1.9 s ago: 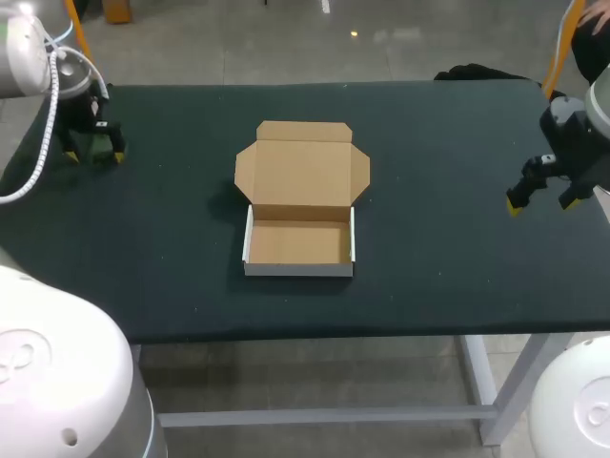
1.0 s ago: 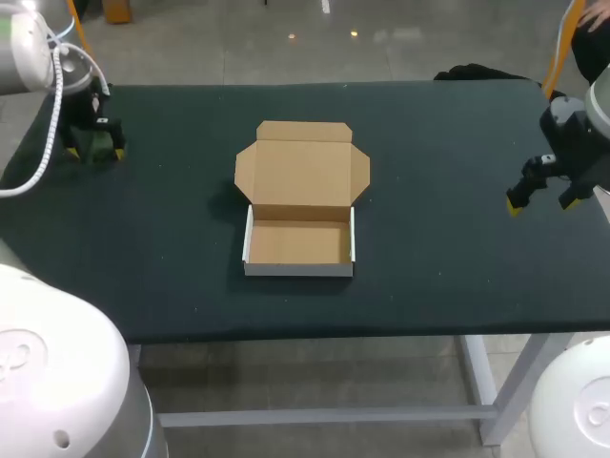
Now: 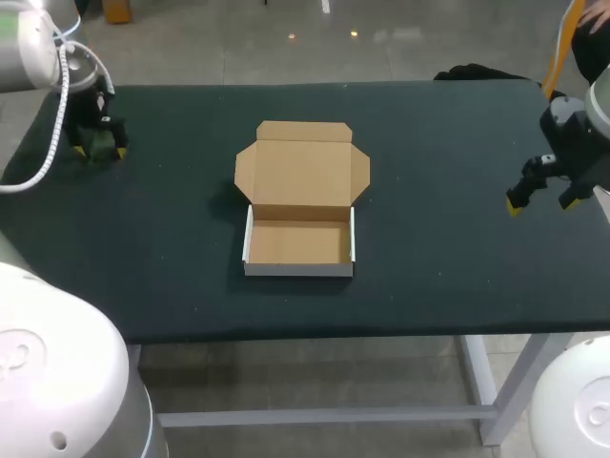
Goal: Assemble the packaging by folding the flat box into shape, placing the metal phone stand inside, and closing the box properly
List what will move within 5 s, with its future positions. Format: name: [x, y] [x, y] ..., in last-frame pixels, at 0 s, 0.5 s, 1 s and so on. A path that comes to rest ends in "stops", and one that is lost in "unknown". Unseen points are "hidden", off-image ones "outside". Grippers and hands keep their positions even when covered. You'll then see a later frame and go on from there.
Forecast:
dark metal phone stand: [101, 147] [101, 147] [102, 147] [102, 147] [103, 147] [102, 146] [101, 145] [98, 140] [108, 144] [128, 158] [134, 166]
robot's left gripper: [102, 149] [103, 148] [104, 148] [103, 147] [104, 147] [104, 146] [101, 141] [100, 142] [110, 147] [131, 161] [138, 166]
robot's right gripper: [543, 204] [543, 204] [543, 204] [543, 204] [543, 204] [543, 204] [543, 204] [539, 201] [525, 208] [517, 230] [505, 234]

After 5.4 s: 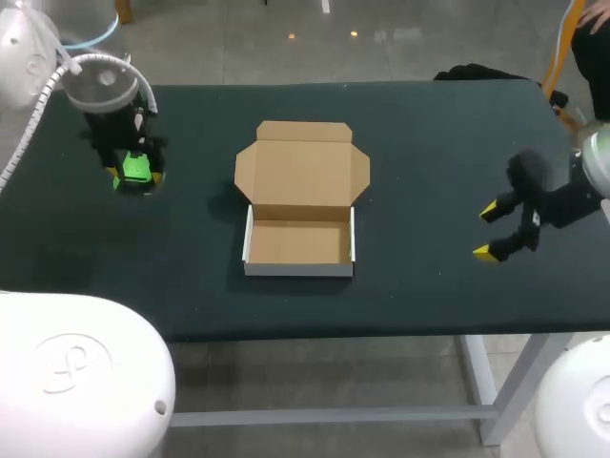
dark metal phone stand: [136, 171] [144, 170] [171, 179] [215, 200] [260, 210] [286, 217] [302, 225] [301, 232] [301, 236] stops
robot's left gripper: [137, 171] [145, 170] [173, 180] [218, 200] [261, 208] [290, 214] [305, 223] [302, 231] [301, 236] stops
robot's right gripper: [486, 232] [471, 232] stops

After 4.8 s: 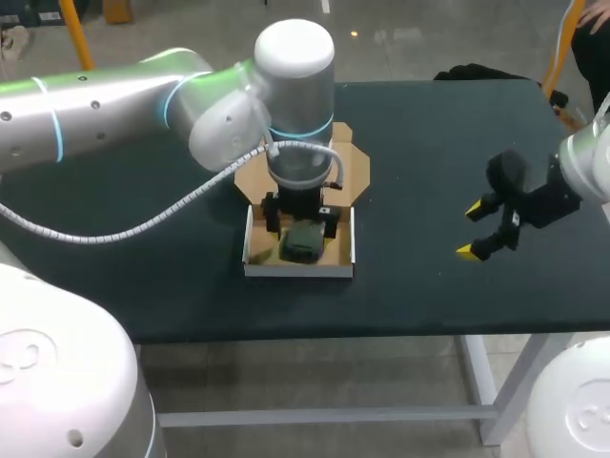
cardboard mailer box: [301, 199] [301, 199] [301, 199] [298, 206] [300, 214] stops
dark metal phone stand: [302, 240] [303, 241] [303, 241] [303, 246] [303, 254] [304, 260] stops
robot's left gripper: [301, 235] [301, 243] [302, 256] [301, 265] [303, 277] [303, 284] [301, 262] [280, 242] [247, 225] [230, 217] [223, 212]
robot's right gripper: [471, 232] [471, 232] [471, 232] [471, 232] [471, 232] [471, 232] [471, 232] [471, 231] [464, 203] [458, 176] [449, 155]

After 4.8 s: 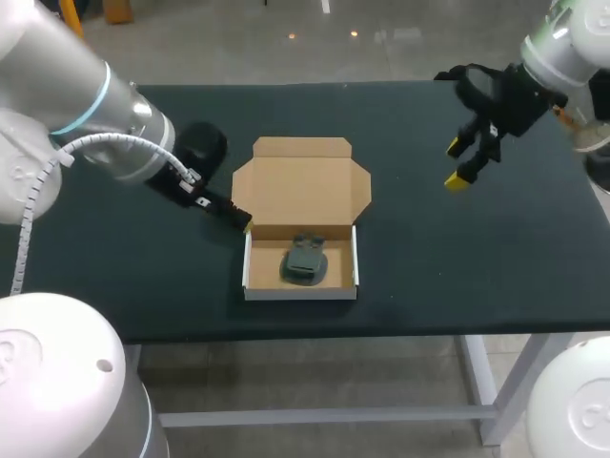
robot's left gripper: [227, 215] [223, 211] [206, 202] [196, 191] [201, 186] [213, 184] [232, 185] [248, 186] [254, 186] stops
robot's right gripper: [454, 165] [437, 138] [420, 127] [402, 115] [392, 112] [390, 109] [382, 108] [381, 107] stops

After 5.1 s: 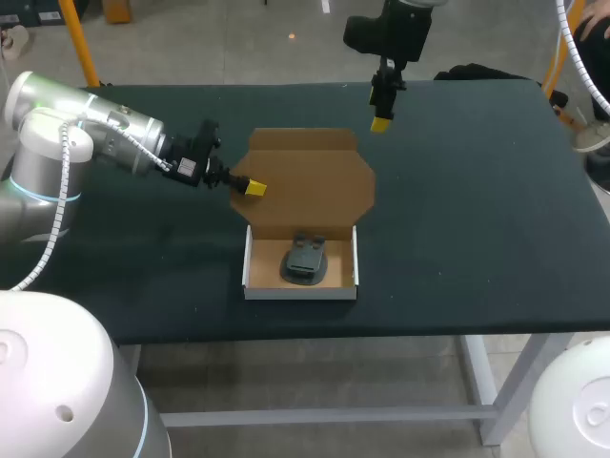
cardboard mailer box: [301, 214] [301, 214] [301, 214] [301, 217] [300, 220] [301, 223] stops
robot's left gripper: [258, 187] [257, 189] [256, 189] [256, 188] [253, 194] [256, 195] [255, 198] stops
robot's right gripper: [378, 111] [376, 110] [371, 103] [357, 102] [351, 99] [346, 99] [340, 99] [336, 100] [324, 103] [312, 108] [312, 109]

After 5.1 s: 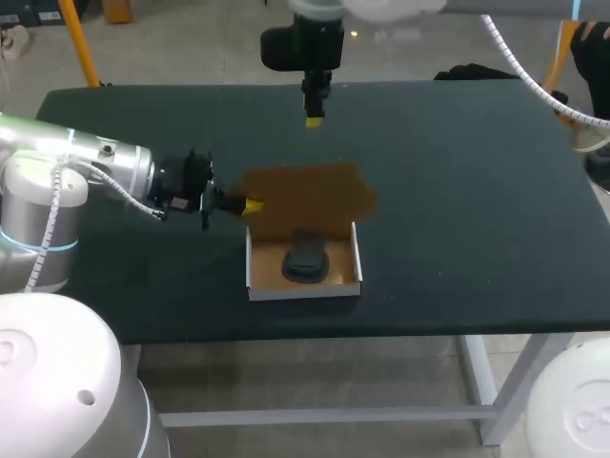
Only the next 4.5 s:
robot's right gripper: [312, 111] [299, 136] [299, 146] [301, 155] [301, 165] [301, 171] [302, 174] [301, 177] [298, 174] [296, 152]

